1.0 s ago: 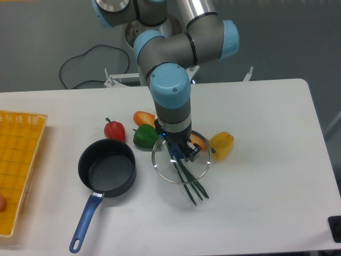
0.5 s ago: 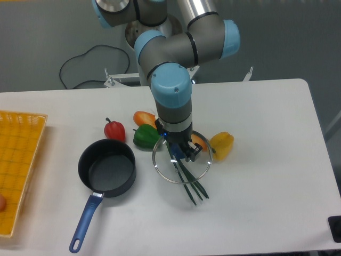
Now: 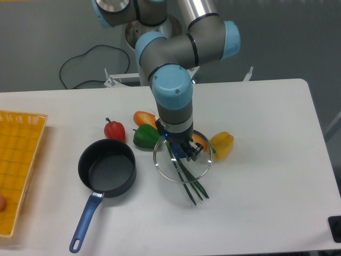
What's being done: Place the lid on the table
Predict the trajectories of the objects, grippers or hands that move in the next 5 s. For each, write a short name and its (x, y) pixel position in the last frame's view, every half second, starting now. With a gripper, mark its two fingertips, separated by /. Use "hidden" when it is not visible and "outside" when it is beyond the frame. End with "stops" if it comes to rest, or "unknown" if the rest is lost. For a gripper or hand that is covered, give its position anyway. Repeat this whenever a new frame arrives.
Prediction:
glass lid with blue knob: (183, 156) (188, 157) (201, 159) (216, 165) (232, 171) (240, 174) (244, 176) (247, 181) (248, 185) (244, 188) (240, 191)
gripper: (188, 157)/(174, 146) (194, 157)/(180, 147) (208, 158)/(192, 150) (226, 164)/(208, 159) (241, 170)/(224, 165) (251, 172)/(234, 168) (254, 173)/(236, 169) (260, 178)/(242, 174) (259, 184)/(241, 180) (255, 193)/(237, 188) (251, 194)/(234, 190)

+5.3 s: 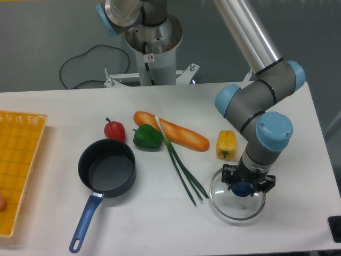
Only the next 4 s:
gripper: (249, 193)/(232, 189) (247, 192)/(230, 187) (247, 191)/(230, 185) (247, 190)/(230, 184) (246, 189)/(229, 182) (249, 190)/(227, 181) (255, 188)/(227, 177) (243, 188)/(216, 174) (231, 167)/(205, 151)

